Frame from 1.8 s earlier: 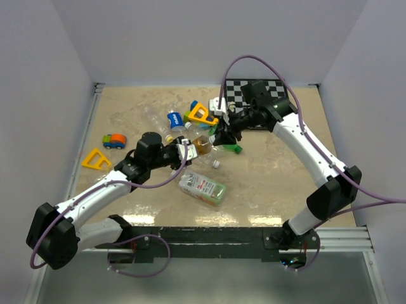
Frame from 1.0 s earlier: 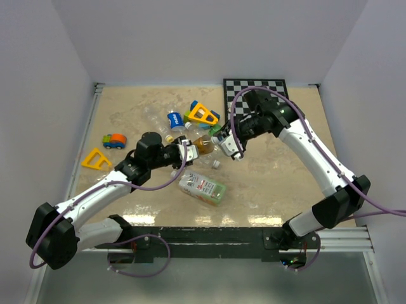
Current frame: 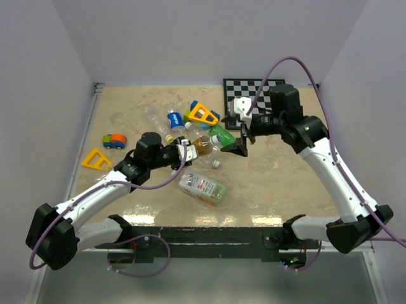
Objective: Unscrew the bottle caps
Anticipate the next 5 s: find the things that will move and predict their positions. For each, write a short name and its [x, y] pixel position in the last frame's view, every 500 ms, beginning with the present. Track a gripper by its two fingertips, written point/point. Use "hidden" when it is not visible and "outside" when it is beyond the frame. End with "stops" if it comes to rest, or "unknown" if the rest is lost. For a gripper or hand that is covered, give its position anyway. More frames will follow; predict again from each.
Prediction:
white and blue bottle cap: [216, 139] [214, 139] [214, 139] [213, 139] [216, 138] [219, 136] [270, 113] hidden hidden hidden [304, 124]
robot's right gripper: [221, 148]/[222, 121] [211, 143]/[218, 129] [212, 141]/[217, 131] [213, 141]/[216, 134] [214, 141]/[216, 136] [224, 136]/[222, 129] [266, 117]/[269, 112] [301, 125]/[306, 123] [299, 126]/[307, 123] [300, 122]/[311, 119] [292, 109]/[302, 99]

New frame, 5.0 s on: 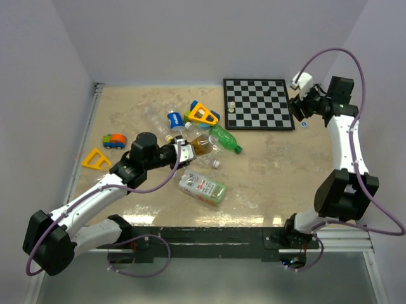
amber tea bottle: [197, 147] [199, 149] [200, 149] [202, 149] [204, 151] [205, 153] [206, 153] [245, 128] [285, 110] [308, 117] [311, 127]
robot's left gripper: [192, 145]/[196, 157] [197, 147]/[200, 159] [199, 148]/[202, 160] [200, 148]/[203, 161] [202, 150]/[204, 162] [203, 153]/[206, 165] [202, 154]/[205, 165] [191, 134]/[201, 157] [175, 123]/[192, 143] stops
robot's right gripper: [289, 110]/[298, 99] [251, 151]/[250, 126] [237, 162]/[230, 137] [231, 165]/[222, 141] [220, 163]/[210, 141] [211, 162]/[203, 145] [208, 159]/[204, 148] [239, 134]/[239, 122] [289, 111]/[295, 101] [303, 120]/[310, 112] [305, 130]/[312, 123]

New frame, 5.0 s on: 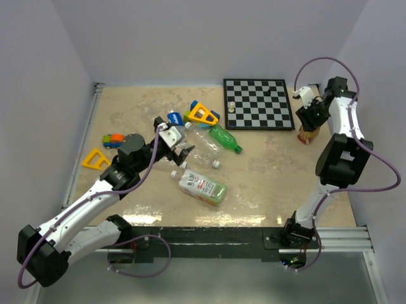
clear plastic bottle: [161, 160] [161, 160] [161, 160] [161, 160] [161, 160] [161, 160] [161, 160] [160, 158] [159, 156] [156, 144] [170, 122]
robot's left gripper: [178, 125]/[194, 145] [178, 125]/[194, 145] [178, 125]/[194, 145] [178, 125]/[194, 145] [176, 125]/[193, 144] [175, 130]/[192, 143] [156, 156]/[174, 146] [155, 169]/[172, 155] [158, 166]/[170, 155] [156, 154]/[163, 147] [172, 132]/[180, 127]
robot's right gripper: [305, 130]/[313, 122] [305, 130]/[319, 116] [309, 123]/[324, 109] [309, 111]/[326, 96] [285, 104]/[301, 88] [243, 143]/[250, 124] [243, 142]/[250, 123] [243, 143]/[250, 123] [242, 143]/[249, 124] [242, 144]/[248, 124] [232, 153]/[235, 132]

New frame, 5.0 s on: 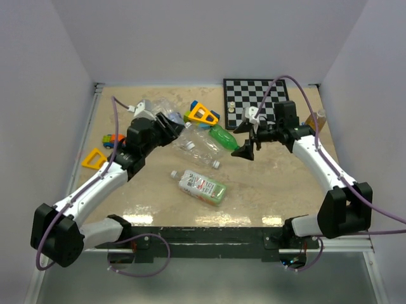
clear plastic bottle: [171, 120] [196, 112] [203, 115] [208, 117] [208, 117] [207, 117] [202, 130] [195, 138] [194, 141] [190, 143] [187, 144]
robot's left gripper: [176, 130]/[183, 126] [200, 119]/[206, 118] [206, 121]/[213, 120] [210, 124]/[217, 123] [213, 123]/[220, 122] [182, 115]/[198, 121] [184, 104]/[200, 120] [214, 142]/[221, 154] [215, 150]/[217, 156] [198, 149]/[202, 160] [193, 148]/[198, 159]
robot's right gripper: [231, 154]/[233, 133] [227, 155]/[228, 135] [224, 150]/[226, 134] [218, 148]/[221, 137] [217, 144]/[218, 141] [219, 144]/[221, 138] [232, 142]/[232, 134] [231, 144]/[229, 136] [229, 150]/[227, 141] [233, 141]/[241, 116] [211, 150]/[216, 136]

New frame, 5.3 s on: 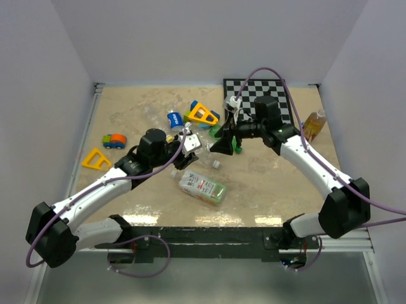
robot's right gripper: [210, 149]/[214, 136] [210, 148]/[212, 142] [210, 150]/[210, 146] [215, 151]/[213, 145] [230, 146]/[233, 121] [215, 148]/[221, 135] [212, 152]/[216, 143] [214, 151]/[216, 147] [217, 152]/[215, 146] [220, 152]/[216, 135] [218, 153]/[222, 134]

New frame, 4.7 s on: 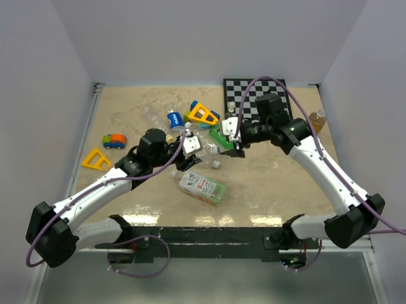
robot's right gripper: [221, 152]/[218, 131] [215, 153]/[222, 136] [213, 150]/[219, 141] [214, 152]/[216, 147] [216, 153]/[216, 147] [219, 151]/[217, 144] [225, 158]/[220, 135] [218, 152]/[223, 133] [213, 152]/[217, 143] [214, 153]/[215, 149] [213, 154]/[212, 147]

